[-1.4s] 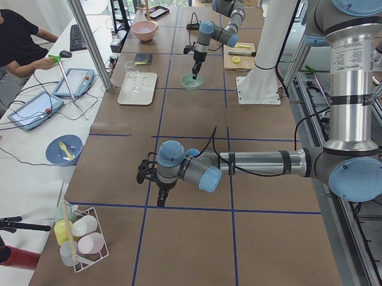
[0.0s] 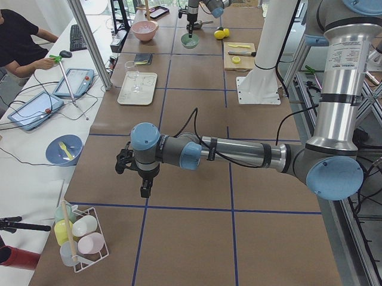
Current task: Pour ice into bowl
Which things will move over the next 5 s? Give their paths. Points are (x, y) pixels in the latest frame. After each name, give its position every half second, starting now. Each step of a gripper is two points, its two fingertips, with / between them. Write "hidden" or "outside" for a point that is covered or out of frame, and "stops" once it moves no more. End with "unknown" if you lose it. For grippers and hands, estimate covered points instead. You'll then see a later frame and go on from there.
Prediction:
robot's left gripper: (148, 194)/(153, 174) (145, 191)/(151, 171) (145, 191)/(151, 171) (145, 191)/(151, 171) (146, 190)/(152, 170) (146, 192)/(154, 172) (148, 194)/(155, 174) (166, 203)/(170, 182) (163, 200)/(169, 180) stops
robot's right gripper: (190, 38)/(190, 38) (193, 37)/(193, 37) (194, 38)/(194, 38) (193, 39)/(194, 37) (190, 30)/(191, 27) (187, 17)/(187, 13) (186, 2)/outside (187, 0)/outside (187, 3)/outside stops

